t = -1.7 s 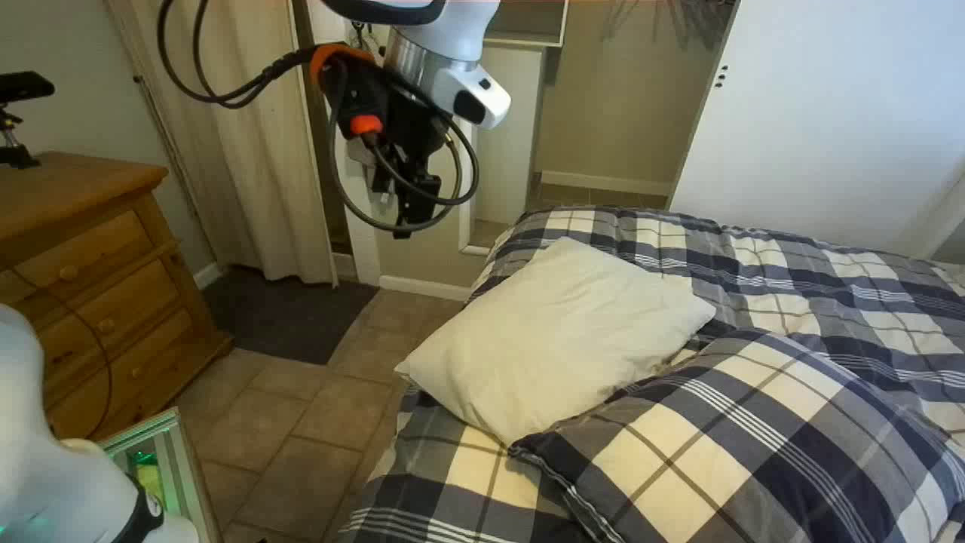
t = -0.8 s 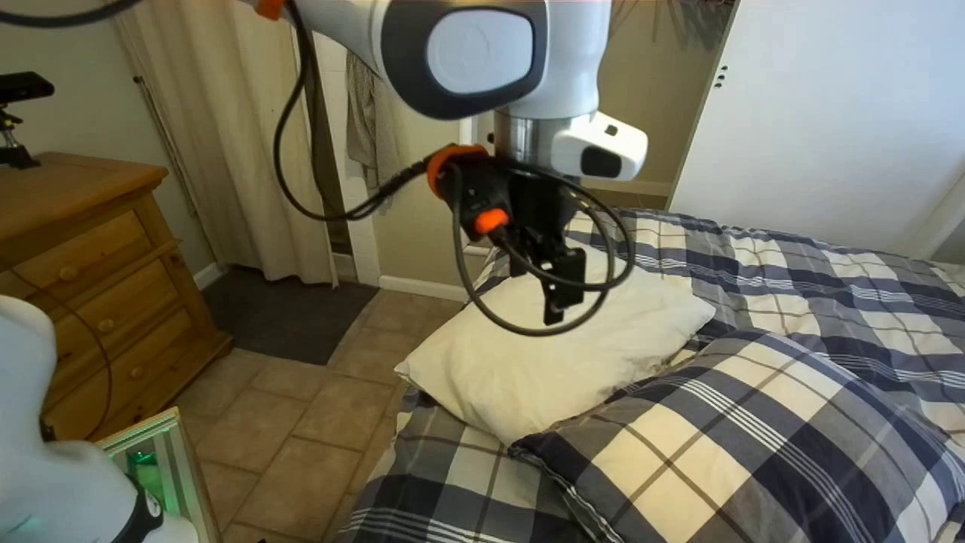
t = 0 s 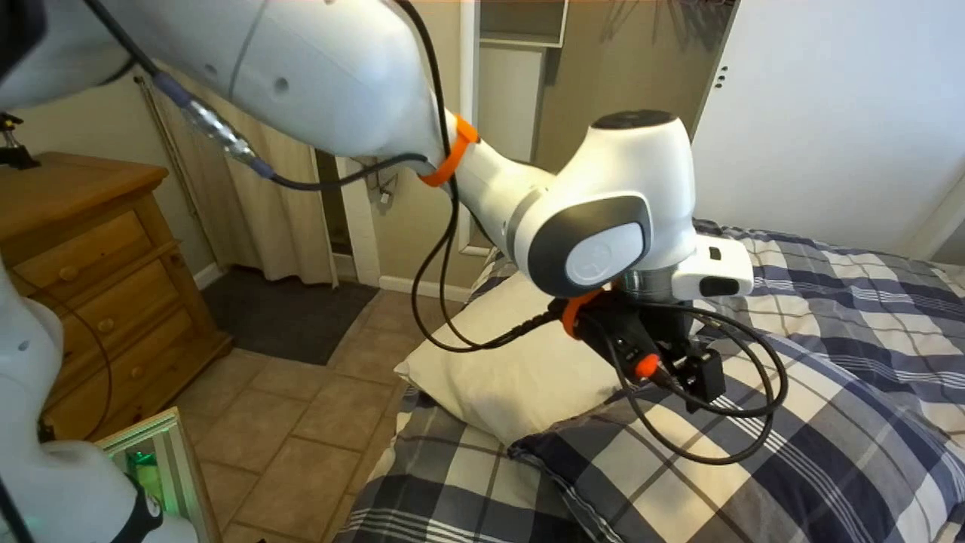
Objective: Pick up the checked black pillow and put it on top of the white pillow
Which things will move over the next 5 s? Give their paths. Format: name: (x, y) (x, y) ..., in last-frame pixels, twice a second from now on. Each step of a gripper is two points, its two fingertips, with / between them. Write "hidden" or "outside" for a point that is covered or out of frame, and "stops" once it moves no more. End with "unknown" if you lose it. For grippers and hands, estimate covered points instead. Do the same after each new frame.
checked black pillow: (761, 459) (761, 459) (761, 459) (761, 459) (761, 463) (761, 463) (758, 460) (733, 447) (700, 421) (667, 393) (633, 365)
gripper: (695, 406)/(643, 367) (726, 417)/(672, 382) (730, 427)/(679, 393) (694, 451)/(653, 411) (690, 450)/(661, 419) (670, 439)/(663, 429) (658, 411)/(656, 409) (663, 354)/(662, 352) (652, 301)/(651, 299) (640, 265)/(638, 264) (620, 241)/(617, 241)

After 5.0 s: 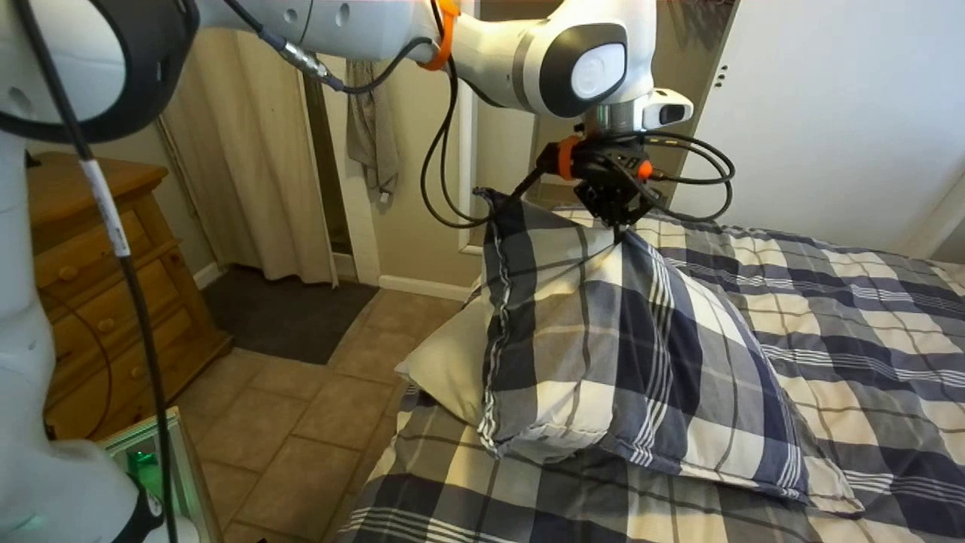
checked black pillow: (633, 365) (609, 337) (585, 310) (565, 313) (556, 340) stops
gripper: (620, 241)/(617, 241) (601, 210)/(599, 210) (564, 189)/(562, 189) (528, 199)/(526, 199) (529, 195)/(513, 196) (565, 183)/(527, 173) (612, 245)/(574, 217) (607, 296)/(589, 257) (596, 320)/(590, 280) (592, 331)/(585, 293) (590, 327)/(585, 306)

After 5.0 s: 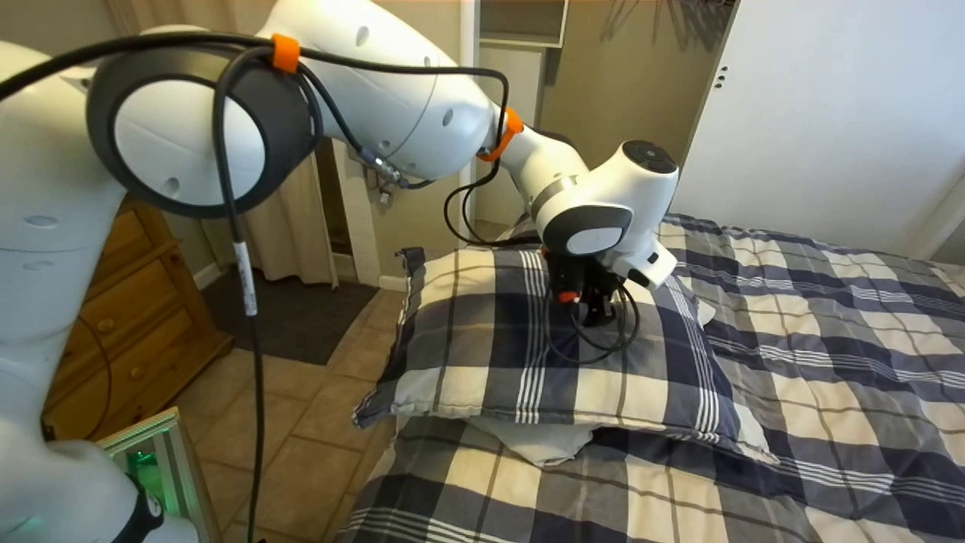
checked black pillow: (553, 344) (555, 343) (556, 331) (558, 319) (558, 307) (542, 293) (525, 288) (570, 304) (601, 320) (595, 334) (588, 349)
gripper: (590, 327)/(585, 306) (586, 316)/(585, 315) (584, 301)/(584, 300) (572, 262)/(571, 261) (561, 239)/(560, 238) (549, 211)/(548, 211) (551, 176)/(550, 175) (591, 168)/(589, 168) (609, 174)/(608, 173) (608, 182)/(605, 181) (632, 168)/(605, 156)

